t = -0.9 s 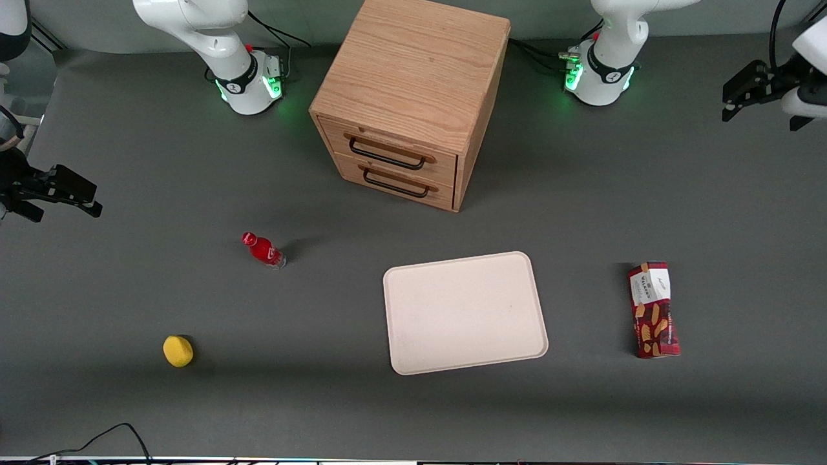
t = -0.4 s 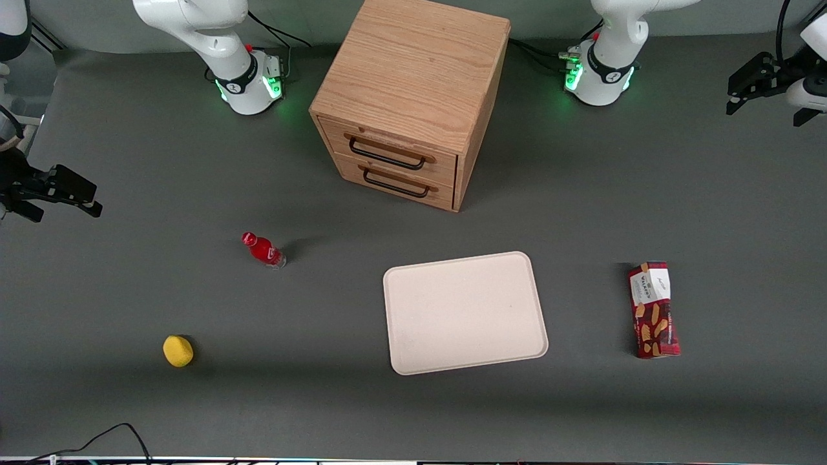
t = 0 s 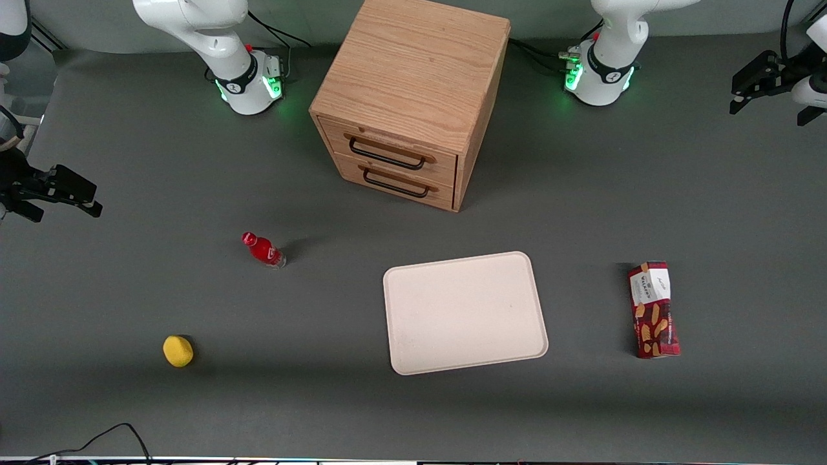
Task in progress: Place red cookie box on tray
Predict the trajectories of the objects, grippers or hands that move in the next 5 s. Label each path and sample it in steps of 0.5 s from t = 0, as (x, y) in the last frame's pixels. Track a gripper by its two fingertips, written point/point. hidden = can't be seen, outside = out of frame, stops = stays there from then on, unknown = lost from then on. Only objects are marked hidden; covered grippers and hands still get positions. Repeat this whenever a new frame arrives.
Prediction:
red cookie box: (654, 310) (654, 310) (654, 310) (654, 310) (658, 311) (670, 313) (627, 283) (552, 278) (528, 297) stops
gripper: (733, 110)/(796, 121) (721, 164)/(779, 176) (676, 275)/(721, 283) (649, 314)/(688, 319) (648, 322)/(670, 324) (666, 328)/(670, 329) (647, 298)/(651, 298) (545, 285)/(548, 284) (527, 309)/(530, 309) (526, 312)/(534, 311) (547, 313)/(588, 307)

